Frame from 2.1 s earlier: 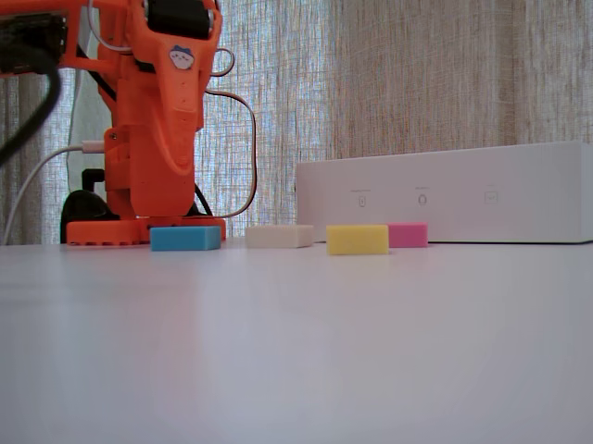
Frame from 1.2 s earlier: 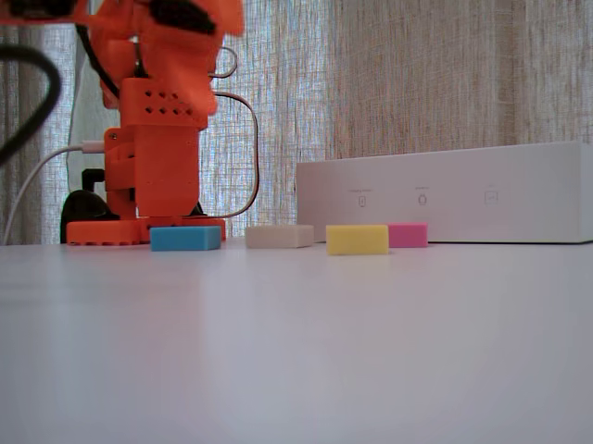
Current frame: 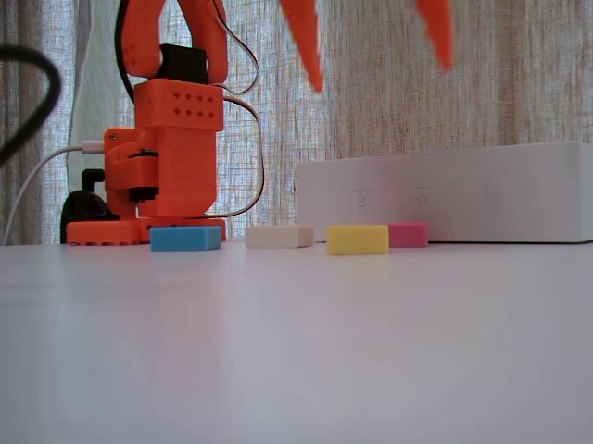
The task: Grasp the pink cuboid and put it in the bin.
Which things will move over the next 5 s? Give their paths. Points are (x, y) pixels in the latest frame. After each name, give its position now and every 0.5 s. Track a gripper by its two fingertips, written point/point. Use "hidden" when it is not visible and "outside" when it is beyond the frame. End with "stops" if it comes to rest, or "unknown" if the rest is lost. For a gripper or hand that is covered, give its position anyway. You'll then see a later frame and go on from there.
pink cuboid: (401, 235) (401, 235) (401, 235) (400, 235) (397, 235) (397, 212) (402, 142) hidden (451, 142) (478, 143) hidden
orange gripper: (318, 91)/(447, 69) (312, 157)/(429, 153) (326, 206)/(436, 206) (345, 226)/(439, 225) (357, 235)/(429, 236) (369, 219)/(424, 221) (375, 149)/(432, 151) outside (428, 154)/(474, 137) (452, 150)/(511, 128) outside

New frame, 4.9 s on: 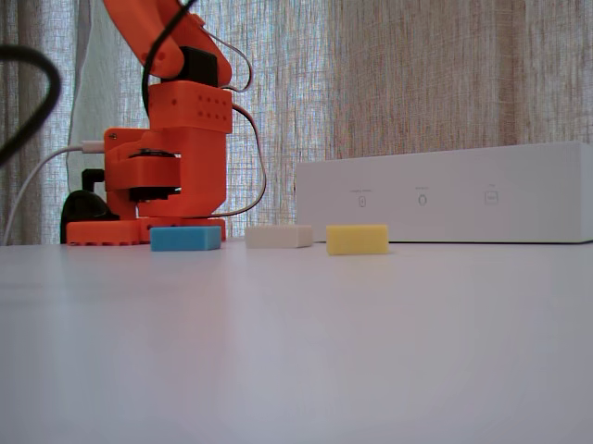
orange gripper: outside outside (285, 93)/(329, 15) (262, 152)/(280, 119) (258, 164)/(262, 155) stops

